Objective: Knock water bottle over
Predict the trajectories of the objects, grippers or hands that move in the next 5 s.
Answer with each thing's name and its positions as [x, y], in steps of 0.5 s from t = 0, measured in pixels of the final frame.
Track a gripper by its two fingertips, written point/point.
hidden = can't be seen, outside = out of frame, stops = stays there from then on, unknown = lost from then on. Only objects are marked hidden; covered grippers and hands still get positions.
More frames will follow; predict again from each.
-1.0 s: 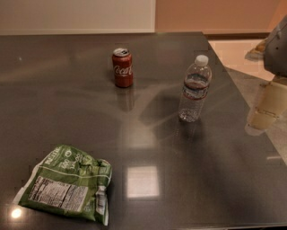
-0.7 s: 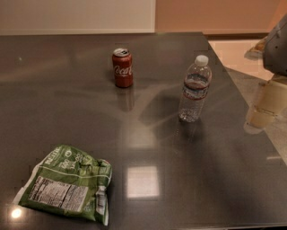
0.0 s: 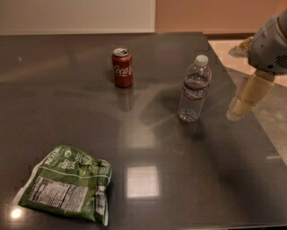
clear plastic water bottle: [195, 90] [195, 90] [195, 90] [195, 89] [195, 89] [190, 87] [186, 88] [188, 96] [191, 100] [192, 103] [192, 106]
robot gripper: [231, 118]/[230, 53] [219, 113]/[220, 54] [207, 110]/[212, 57] [199, 102]/[204, 65] [190, 94]/[197, 73] [185, 91]/[190, 72] [178, 92]/[181, 74] [180, 102]/[181, 83] [185, 107]/[184, 88] [185, 110]/[184, 91] [185, 114]/[183, 95]

